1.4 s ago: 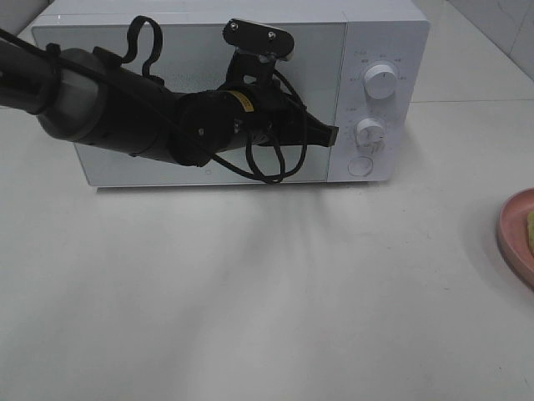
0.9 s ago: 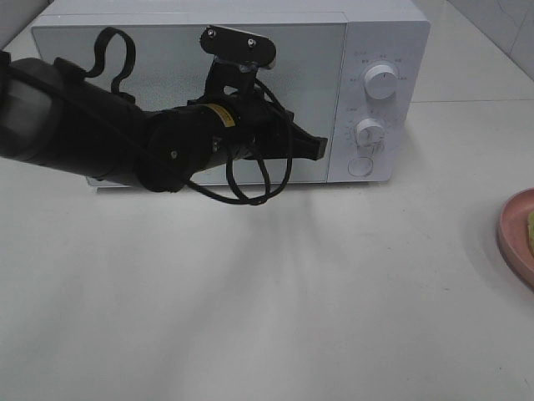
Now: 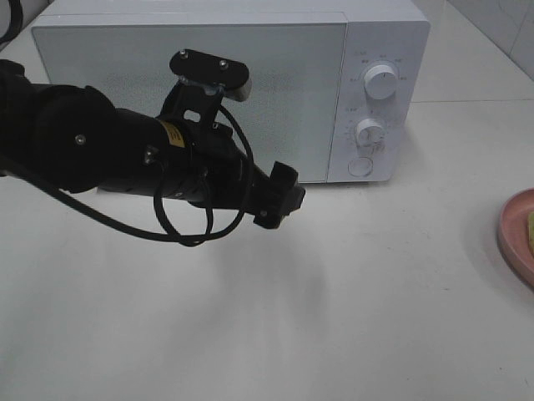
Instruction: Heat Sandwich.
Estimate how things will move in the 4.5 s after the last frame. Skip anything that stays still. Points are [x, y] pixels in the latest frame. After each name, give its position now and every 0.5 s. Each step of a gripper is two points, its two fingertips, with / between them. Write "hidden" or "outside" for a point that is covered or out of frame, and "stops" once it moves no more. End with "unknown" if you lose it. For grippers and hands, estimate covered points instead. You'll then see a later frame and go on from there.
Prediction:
black robot gripper: [295, 206]/[302, 194] [225, 263]/[235, 249] [137, 221]/[146, 206] [32, 211]/[39, 195] outside outside outside outside outside outside

